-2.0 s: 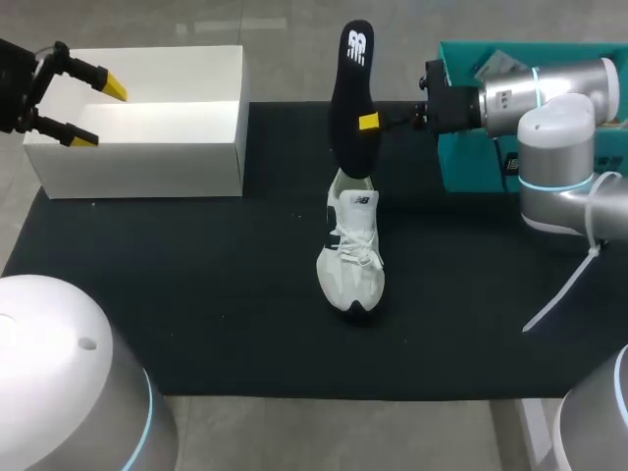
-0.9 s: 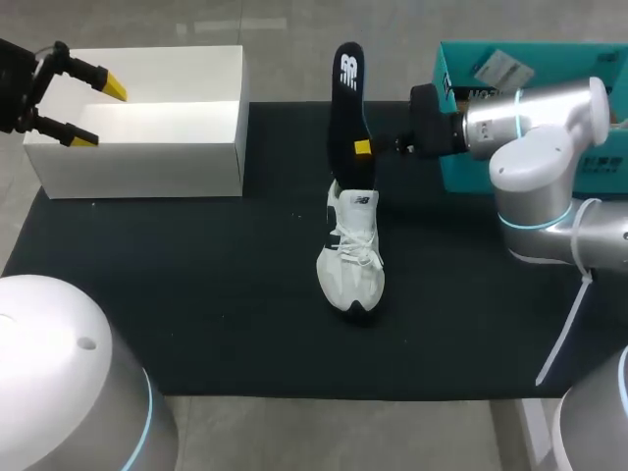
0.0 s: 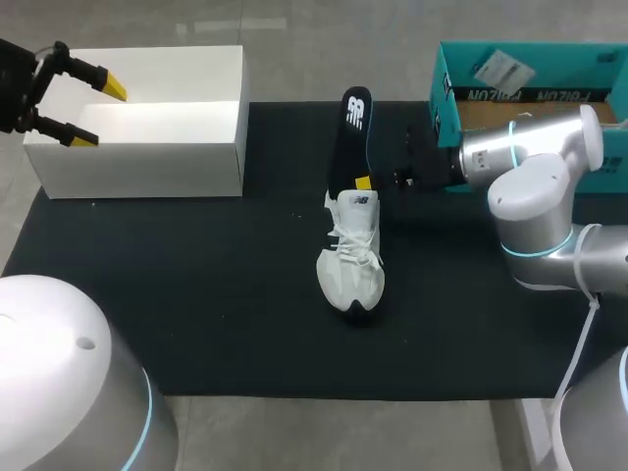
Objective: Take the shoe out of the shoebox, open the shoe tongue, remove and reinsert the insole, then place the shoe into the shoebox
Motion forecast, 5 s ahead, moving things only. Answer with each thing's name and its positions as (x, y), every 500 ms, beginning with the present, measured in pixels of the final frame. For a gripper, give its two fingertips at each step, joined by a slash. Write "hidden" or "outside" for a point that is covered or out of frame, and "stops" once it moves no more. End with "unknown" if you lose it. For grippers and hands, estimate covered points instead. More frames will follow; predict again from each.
black insole: (351, 164) (355, 170) (358, 177) (355, 181) (353, 187) (353, 198) (353, 199) (354, 207) (352, 221) stops
robot's right gripper: (357, 186)/(358, 186) (356, 203)/(357, 203) (354, 199)/(361, 197) (360, 176)/(365, 175) (357, 192)/(358, 192) (357, 203)/(359, 203) (360, 176)/(368, 172) (360, 184)/(361, 184) (354, 205)/(354, 205) (354, 191)/(365, 186) (357, 179)/(358, 179)

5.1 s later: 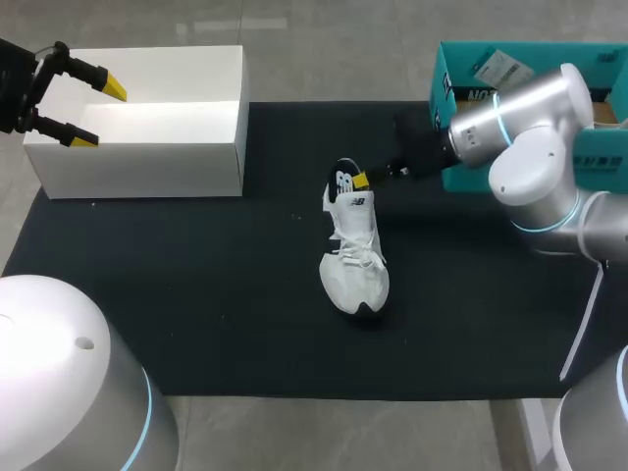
black insole: (351, 225) (351, 232) (355, 228) (355, 224) (356, 219) (356, 213) (355, 211) (353, 218) (353, 223) (354, 226) (355, 229)
robot's right gripper: (355, 183)/(356, 183) (354, 196)/(354, 196) (349, 189)/(360, 185) (356, 185)/(357, 185) (361, 171)/(362, 170) (359, 161)/(361, 160) (351, 183)/(360, 180) (350, 193)/(355, 192) (354, 199)/(354, 199) (355, 208)/(356, 208) (353, 191)/(359, 190)

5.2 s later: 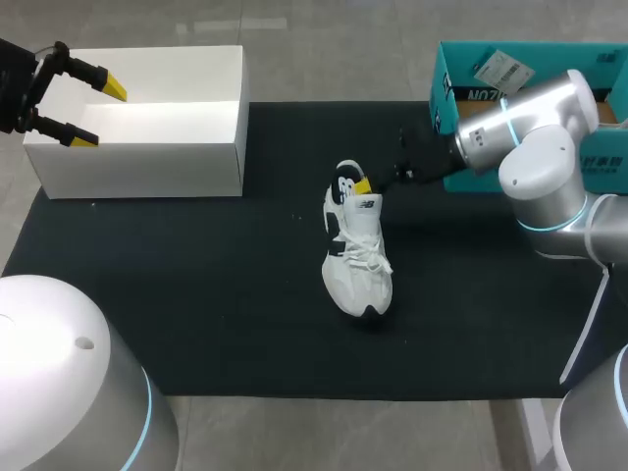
robot's right gripper: (355, 192)/(357, 192) (354, 205)/(355, 205) (353, 194)/(361, 193) (353, 198)/(354, 198) (349, 194)/(356, 194) (347, 182)/(366, 182) (361, 176)/(372, 176) (365, 171)/(365, 171) (361, 180)/(362, 181) (354, 186)/(354, 186) (351, 185)/(352, 185)

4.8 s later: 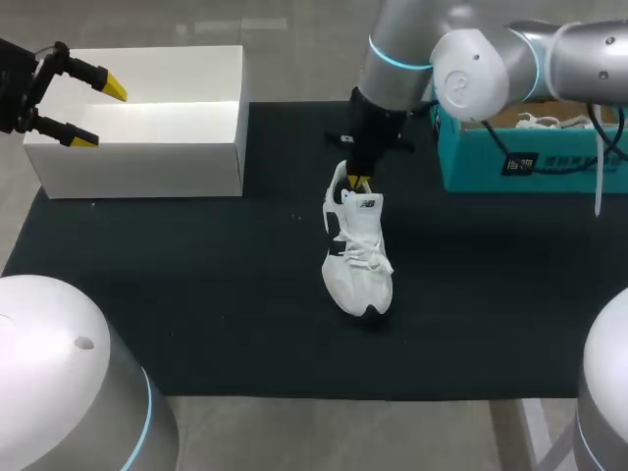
robot's right gripper: (352, 185)/(352, 185) (351, 181)/(351, 181) (347, 195)/(347, 195) (346, 212)/(346, 212) (347, 212)/(347, 212) (348, 214)/(348, 214) (350, 219)/(350, 219) (350, 200)/(350, 200) (354, 202)/(354, 202) (358, 207)/(358, 207) (354, 220)/(354, 220)

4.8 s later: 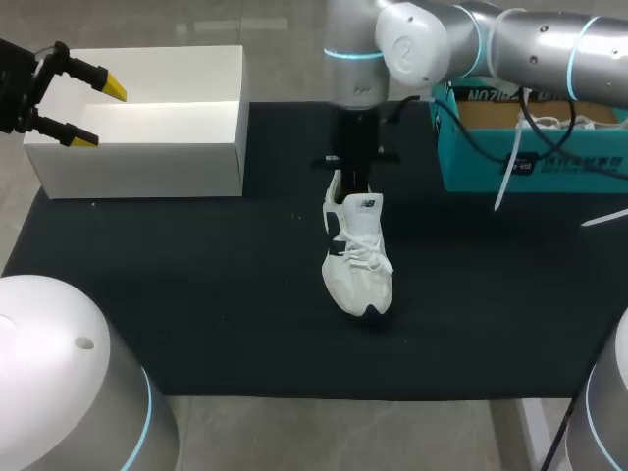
robot's right gripper: (353, 213)/(353, 213) (349, 223)/(362, 222) (334, 225)/(380, 221) (332, 226)/(380, 221) (334, 216)/(364, 213) (357, 216)/(357, 215) (362, 223)/(362, 223) (354, 215)/(354, 215) (331, 173)/(332, 173) (325, 173)/(325, 173) (344, 162)/(344, 162)

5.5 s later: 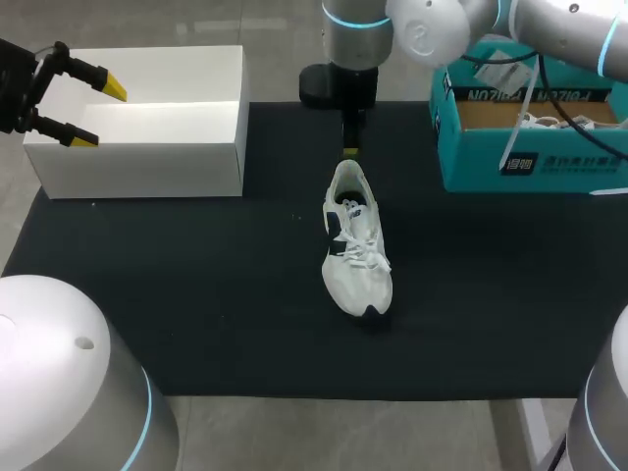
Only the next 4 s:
black insole: (354, 249) (354, 249) (354, 249) (355, 247) (356, 241) (361, 212) (377, 149) (390, 94) (393, 92)
white sneaker: (356, 242) (356, 242) (356, 242) (357, 240) (357, 234) (363, 206) (380, 144) (395, 91) (397, 89)
robot's right gripper: (351, 152)/(350, 136) (352, 177)/(348, 156) (358, 189)/(353, 164) (349, 195)/(347, 173) (352, 189)/(352, 184) (349, 156)/(348, 151) (361, 88)/(359, 84) (363, 37)/(361, 31) (363, 36)/(361, 30)

